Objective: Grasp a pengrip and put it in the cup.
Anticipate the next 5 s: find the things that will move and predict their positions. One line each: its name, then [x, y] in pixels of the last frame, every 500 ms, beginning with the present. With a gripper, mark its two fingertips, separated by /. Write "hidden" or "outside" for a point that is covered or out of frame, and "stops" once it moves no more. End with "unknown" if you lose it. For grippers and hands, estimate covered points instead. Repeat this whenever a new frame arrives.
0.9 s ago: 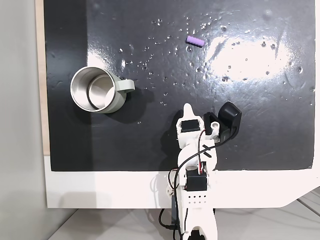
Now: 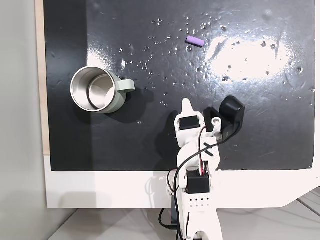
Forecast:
gripper: [190, 100]/[190, 100] [190, 72]/[190, 72] [203, 57]/[203, 57] [207, 49]/[208, 48] [197, 47]/[204, 34] [196, 46]/[203, 34] [195, 42]/[196, 41] [194, 41]/[194, 40] [153, 41]/[153, 40] [100, 79]/[100, 78] [92, 85]/[87, 79]

